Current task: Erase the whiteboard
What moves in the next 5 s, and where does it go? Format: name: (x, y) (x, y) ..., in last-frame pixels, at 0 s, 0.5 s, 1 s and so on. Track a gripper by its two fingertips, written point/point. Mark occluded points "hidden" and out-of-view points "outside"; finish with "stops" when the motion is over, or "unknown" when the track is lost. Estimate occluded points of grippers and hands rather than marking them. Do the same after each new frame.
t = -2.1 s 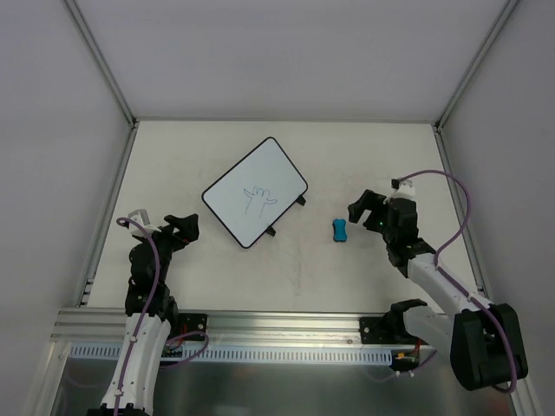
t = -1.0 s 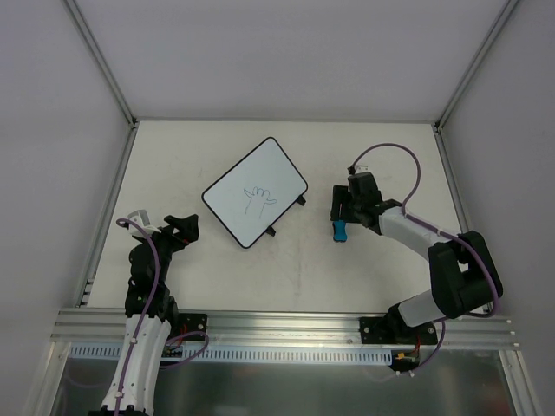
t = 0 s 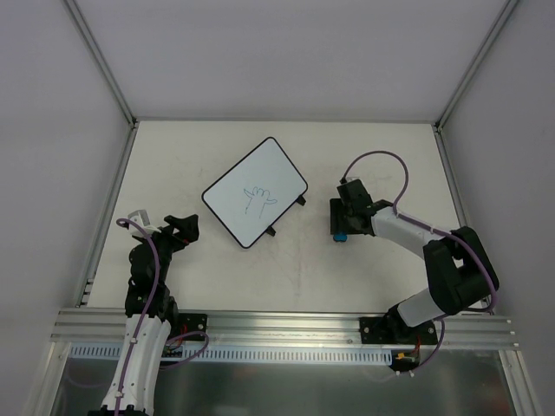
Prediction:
blue bone-shaped eraser: (340, 230) (340, 230) (334, 224) (319, 209) (284, 183) (259, 181) (252, 187) stops
left gripper: (167, 217)/(197, 216) (167, 217)/(197, 216) (168, 217)/(198, 215) (170, 218)/(202, 213) (184, 211)/(210, 212) (196, 209)/(214, 209) (205, 210)/(219, 212) (209, 208)/(221, 211) (210, 203)/(220, 206) (215, 201)/(222, 203) (219, 200)/(223, 203)
right gripper: (332, 234)/(349, 233) (331, 233)/(349, 232) (329, 229)/(341, 228) (316, 215)/(327, 214) (284, 191)/(294, 190) (258, 189)/(268, 187) (250, 193)/(260, 190) (251, 193)/(260, 190) (250, 192)/(259, 189) stops

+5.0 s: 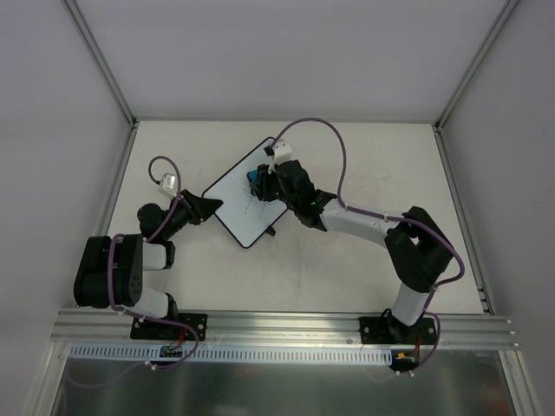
blue bone-shaped eraser: (254, 183) (251, 184) (247, 181) (245, 175) (261, 174) (281, 183) (284, 187) (263, 191) (241, 195) (238, 196) (268, 195)
right gripper: (251, 188)/(262, 185) (248, 188)/(259, 185) (244, 185)/(255, 183) (242, 179)/(253, 177) (258, 175)/(268, 177) (278, 183)/(287, 187) (280, 186)/(289, 190) (259, 192)/(269, 194) (237, 198)/(248, 197) (235, 198)/(246, 197) (265, 194)/(274, 198)

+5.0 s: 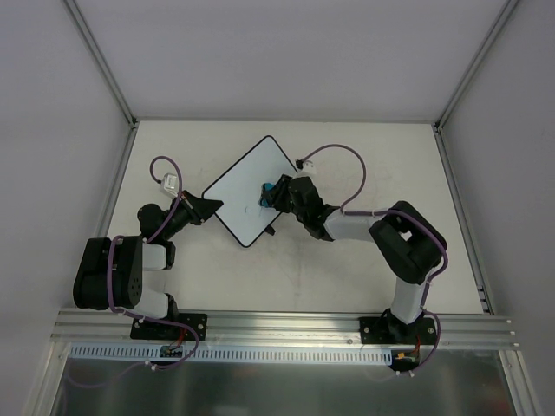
blue bone-shaped eraser: (268, 195) (284, 196) (273, 201) (250, 210) (235, 212) (232, 210) (228, 205) (223, 190) (221, 165) (263, 163) (341, 205)
right gripper: (265, 194)/(274, 198) (281, 194)/(290, 200) (269, 200)/(278, 205) (247, 210)/(257, 212) (232, 214)/(242, 214) (229, 213)/(239, 212) (226, 209)/(236, 207) (222, 196)/(232, 194) (219, 174)/(230, 171) (260, 174)/(270, 172) (334, 214)/(346, 213)

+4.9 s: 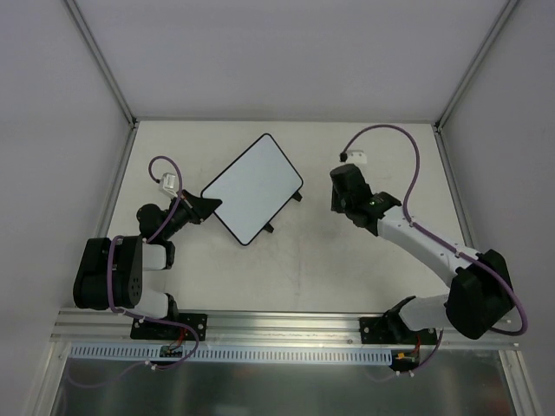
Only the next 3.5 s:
blue bone-shaped eraser: (339, 198) (347, 233) (342, 233) stops
left gripper: (221, 200)/(222, 203) (221, 200)/(222, 203) (221, 200)/(222, 203) (216, 199)/(224, 203) (209, 199)/(227, 203) (198, 200)/(220, 203) (187, 206)/(210, 207) (182, 213)/(206, 211)
right gripper: (333, 208)/(344, 207) (340, 237)/(353, 237) (336, 237)/(348, 236) (329, 237)/(349, 236) (328, 237)/(350, 237) (330, 234)/(349, 235) (341, 236)/(358, 239) (356, 242)/(373, 246)

